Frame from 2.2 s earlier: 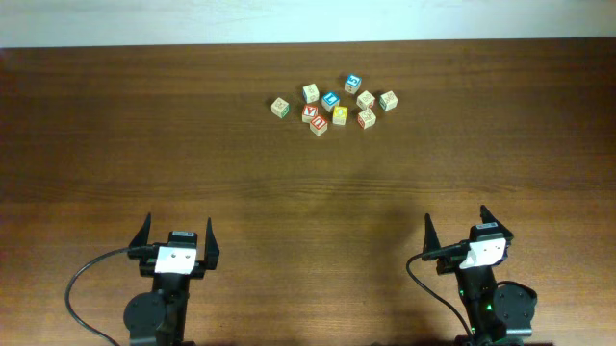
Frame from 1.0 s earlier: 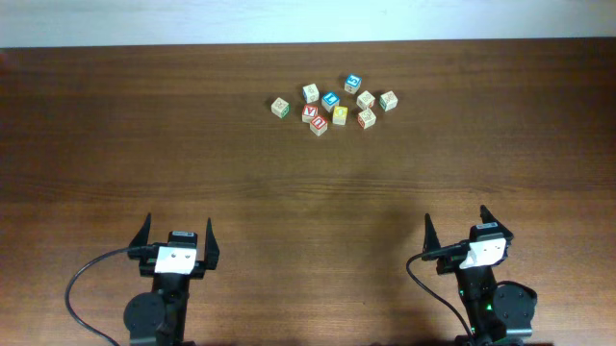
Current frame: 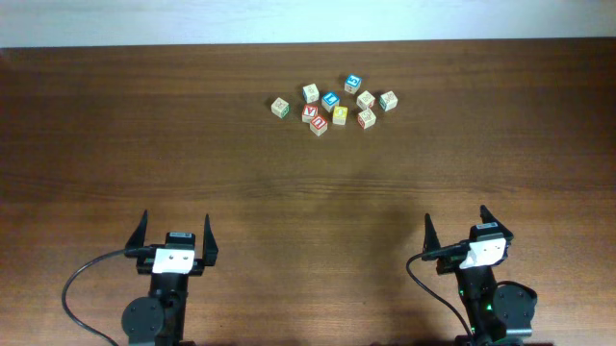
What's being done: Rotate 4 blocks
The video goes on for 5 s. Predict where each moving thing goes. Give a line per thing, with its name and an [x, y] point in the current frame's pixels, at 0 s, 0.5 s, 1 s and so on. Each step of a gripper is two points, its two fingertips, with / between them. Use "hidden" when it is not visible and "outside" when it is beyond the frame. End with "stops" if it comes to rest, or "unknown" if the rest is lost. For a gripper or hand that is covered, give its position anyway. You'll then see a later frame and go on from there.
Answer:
cream block with green R: [367, 118] [367, 118] [367, 118] [367, 118] [367, 118] [367, 118] [367, 118] hidden hidden [382, 198] [382, 199]
robot's left gripper: [150, 212]/[205, 216] [147, 210]/[204, 214] [150, 209]/[206, 214] [158, 134]/[211, 154] [168, 107]/[217, 124] [184, 115]/[232, 118] [188, 117]/[236, 114] [188, 115]/[235, 112] [188, 114]/[235, 111] [179, 107]/[227, 104] [159, 98]/[208, 92]
robot's right gripper: [429, 215]/[479, 206] [430, 213]/[481, 204] [433, 209]/[487, 200] [442, 178]/[500, 162] [413, 113]/[458, 109] [412, 114]/[451, 112] [361, 105]/[390, 97] [358, 119]/[376, 114] [371, 151]/[380, 152] [359, 147]/[390, 148] [329, 109]/[350, 107]

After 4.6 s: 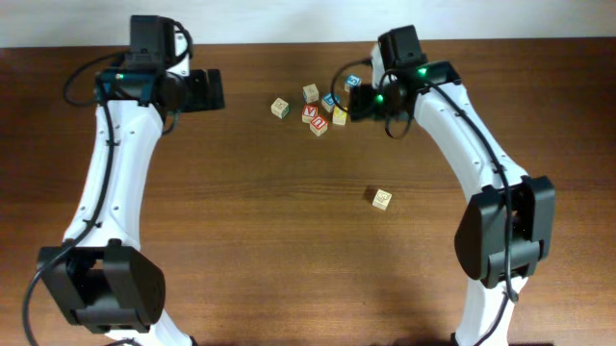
yellow letter block: [340, 115] hidden hidden [346, 203] stops
red U block: [319, 125] [319, 125] [319, 125] hidden [319, 125] [314, 178] [311, 210] stops
red A block: [309, 113] [309, 113] [309, 113] [309, 113] hidden hidden hidden hidden [332, 118] hidden hidden
robot's right gripper: [348, 108]/[377, 107] [331, 109]/[349, 108] [333, 121]/[341, 121] [339, 193]/[359, 193] [302, 118]/[325, 112] [317, 174]/[329, 172] [301, 102]/[324, 102] [302, 104]/[326, 104] [323, 107]/[343, 99] [326, 125]/[339, 123] [324, 115]/[340, 111]

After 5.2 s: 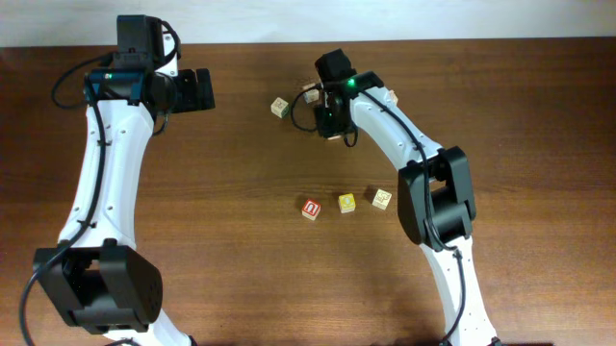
cream block with green R: [382, 199] hidden [382, 199] [382, 199] [382, 199] hidden hidden hidden [356, 205] hidden hidden
red A block: [333, 132] [285, 214] [289, 217] [289, 217] [289, 217] [289, 217] [289, 217] [289, 217] [289, 217] [289, 217] hidden
robot's left gripper: [159, 98]/[208, 92] [159, 98]/[208, 92] [159, 98]/[208, 92] [166, 109]/[209, 103] [173, 126]/[210, 115] [170, 127]/[212, 114] [170, 127]/[212, 114] [170, 127]/[213, 114] [160, 126]/[206, 112] [138, 129]/[186, 111] [139, 129]/[186, 111]
robot's right gripper: [326, 129]/[336, 126] [278, 214]/[302, 207] [320, 94]/[351, 89] [362, 195]/[390, 193] [377, 190]/[400, 196] [371, 199]/[383, 201] [358, 203]/[369, 202] [348, 209]/[367, 207] [287, 204]/[305, 201] [266, 225]/[271, 224] [285, 221]/[290, 220]

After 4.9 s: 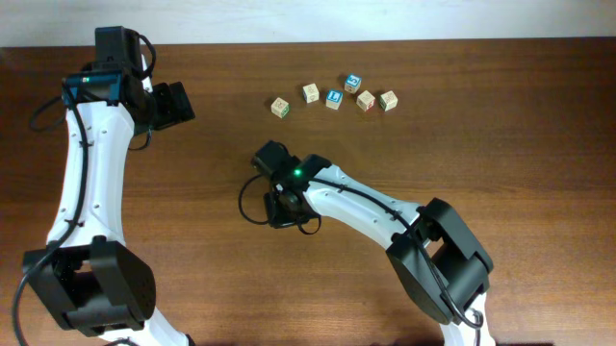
cream block with green R: hidden hidden [366, 204] [366, 204] [366, 204] [366, 204] [363, 204] [354, 208] [340, 213] [337, 214] [335, 214]
yellow letter block: hidden hidden [350, 203] [350, 203] [351, 206] [351, 206] [349, 206] [339, 209] [326, 214] [323, 215] [321, 215]
red U block: hidden hidden [336, 205] [336, 205] [337, 207] [337, 207] [334, 207] [325, 210] [312, 215] [308, 215] [306, 215]
red A block: hidden hidden [322, 209] [322, 209] [322, 209] [322, 209] [320, 210] [311, 213] [298, 216] [294, 216] [292, 216]
robot's left gripper: [139, 129]/[186, 111] [139, 129]/[186, 111] [138, 127]/[186, 109] [154, 123]/[201, 108] [154, 123]/[201, 108] [196, 127]/[220, 119] [222, 141]/[251, 134] [222, 140]/[252, 133] [222, 141]/[252, 134] [218, 141]/[247, 136] [208, 130]/[213, 129]
robot's right gripper: [281, 219]/[286, 218] [298, 211]/[302, 211] [308, 181]/[321, 181] [338, 191]/[346, 190] [334, 191]/[345, 190] [374, 171]/[384, 171] [392, 205]/[392, 205] [361, 211]/[361, 211] [349, 219]/[349, 219] [354, 209]/[364, 209] [401, 146]/[411, 146]

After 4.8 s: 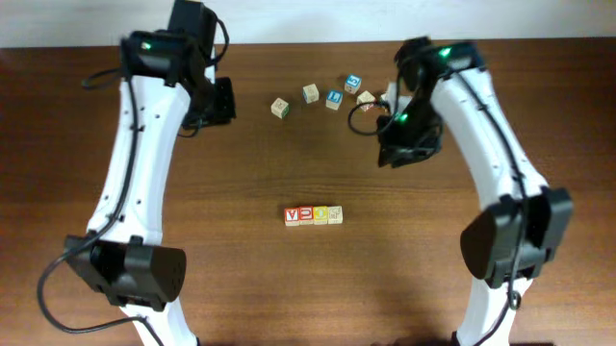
cream block with green R: [335, 214] [335, 214] [335, 214] [335, 214] [335, 214] [335, 214] [335, 214] [335, 214] [330, 211] [325, 207] [317, 204]
yellow letter block: [321, 215] [321, 215] [321, 215] [321, 215] [321, 215] [321, 215] [321, 215] [321, 215] [315, 213] [310, 210] [303, 209]
red U block: [306, 215] [306, 215] [306, 215] [306, 215] [306, 215] [306, 215] [306, 215] [306, 215] [301, 214] [296, 213] [290, 213]
red A block: [292, 216] [292, 216] [292, 216] [292, 216] [292, 216] [292, 216] [293, 216] [293, 216] [288, 216] [283, 216] [278, 217]
robot's left gripper: [208, 120]/[223, 118] [211, 139]/[212, 138] [235, 193]/[235, 193] [253, 192]/[253, 192] [271, 204]/[271, 204] [279, 210]/[279, 210] [284, 216]/[284, 216] [284, 215]/[284, 215] [282, 215]/[282, 215] [276, 217]/[276, 217] [272, 218]/[272, 218]
robot's right gripper: [380, 162]/[390, 163] [424, 184]/[433, 184] [377, 199]/[384, 199] [378, 212]/[383, 213] [366, 207]/[367, 207] [352, 212]/[352, 212] [347, 215]/[347, 215] [344, 216]/[344, 216] [342, 218]/[342, 218] [333, 209]/[333, 209] [325, 204]/[325, 204]

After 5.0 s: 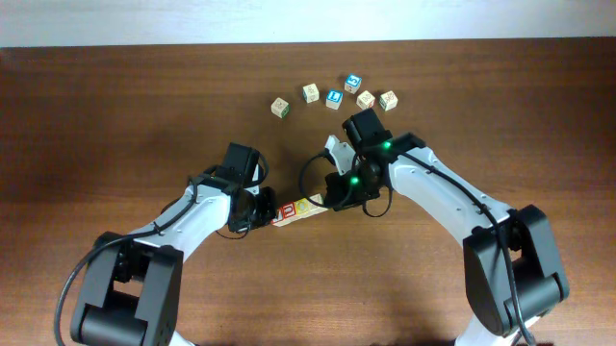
cream block with green R: [317, 204] [302, 204] [291, 204] [285, 204] stops
yellow letter block: [303, 209] [294, 210] [287, 210] stops
robot's left gripper: [272, 218]/[272, 218] [269, 220]/[269, 220] [276, 219]/[276, 219] [262, 211]/[262, 211] [251, 206]/[251, 206] [251, 206]/[251, 206] [250, 205]/[250, 205] [177, 132]/[229, 126] stops
robot's right gripper: [325, 204]/[325, 204] [306, 203]/[307, 203] [292, 208]/[292, 208] [290, 202]/[290, 202] [286, 204]/[286, 203] [288, 199]/[288, 199] [289, 196]/[289, 196] [392, 112]/[457, 90] [479, 158]/[559, 128] [458, 159]/[524, 142] [417, 219]/[467, 205]

